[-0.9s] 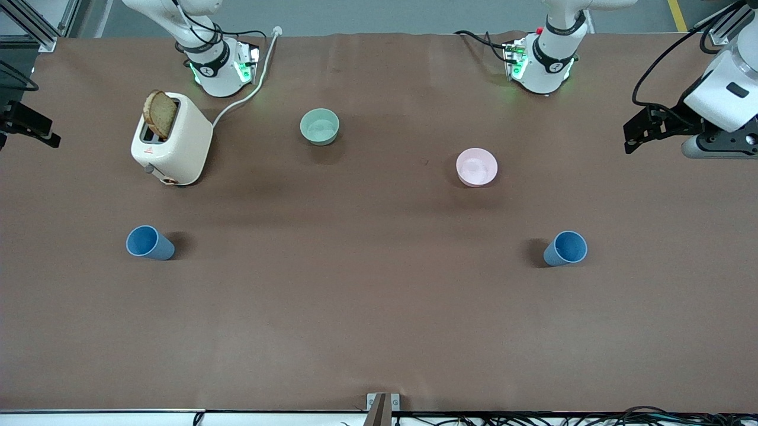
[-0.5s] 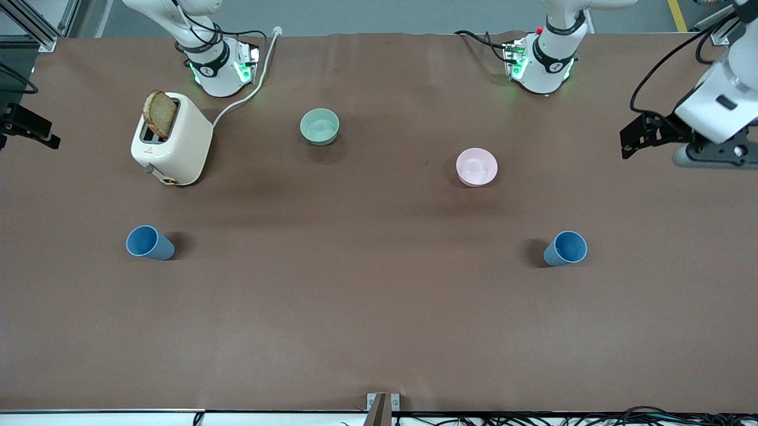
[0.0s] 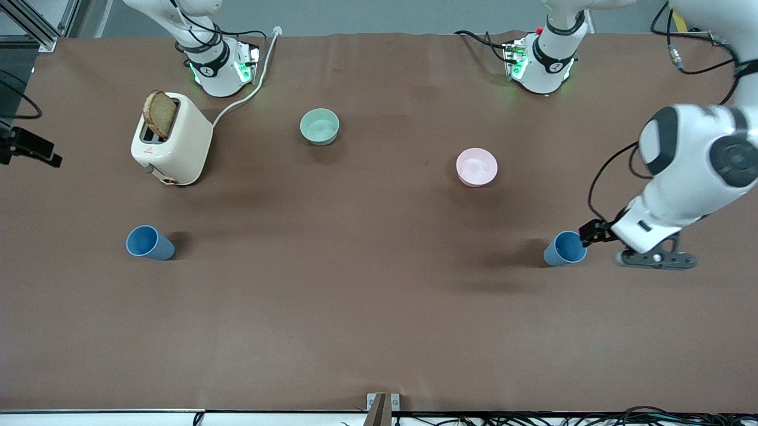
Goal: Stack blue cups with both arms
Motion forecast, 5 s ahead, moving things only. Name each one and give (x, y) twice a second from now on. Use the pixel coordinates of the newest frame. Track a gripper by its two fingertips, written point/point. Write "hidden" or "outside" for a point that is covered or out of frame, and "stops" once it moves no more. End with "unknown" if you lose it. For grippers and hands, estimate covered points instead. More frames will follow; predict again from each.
blue cup: (149, 243) (149, 243) (149, 243) (149, 243) (149, 243) (113, 226) (77, 176) (138, 170) (228, 180) (306, 190) (334, 195)
blue cup: (565, 248) (565, 248) (565, 248) (544, 252) (419, 222) (367, 214) (354, 212) stops
robot's left gripper: (586, 244)/(627, 246) (566, 253)/(596, 255) (569, 250)/(583, 251) (560, 255)/(561, 255) (431, 223)/(432, 222) (372, 209)/(373, 208) (359, 217)/(374, 214) (433, 239)/(475, 233) (569, 202)/(622, 206) (613, 169)/(667, 173) (632, 155)/(685, 157)
robot's right gripper: (11, 160)/(58, 163) (48, 203)/(87, 208) (88, 234)/(121, 237) (112, 240)/(141, 243) (130, 243)/(137, 244) (101, 231)/(103, 231) (51, 175)/(53, 175) (66, 150)/(68, 150) (197, 174)/(199, 174) (296, 185)/(298, 185) (319, 190)/(321, 190)

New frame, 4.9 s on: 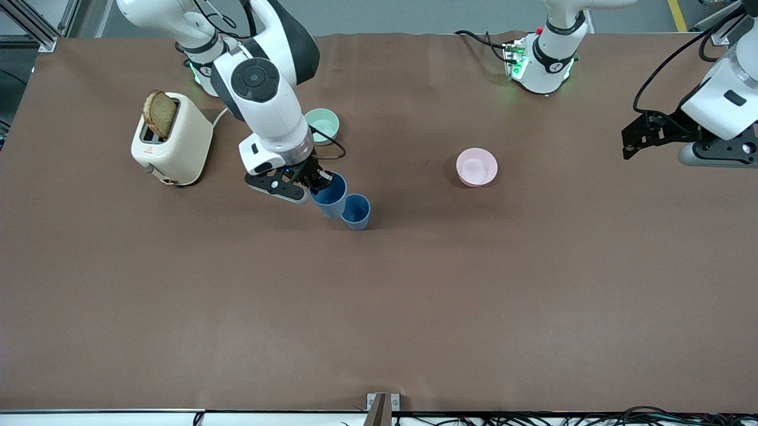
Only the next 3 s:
blue cup: (330, 195) (343, 196) (354, 200) (354, 208) stops
robot's right gripper: (314, 190)/(316, 190) (333, 193)/(335, 193) (340, 192)/(342, 193) (320, 198)/(341, 204) (192, 198)/(230, 208) (60, 162)/(103, 167) outside/(44, 113)

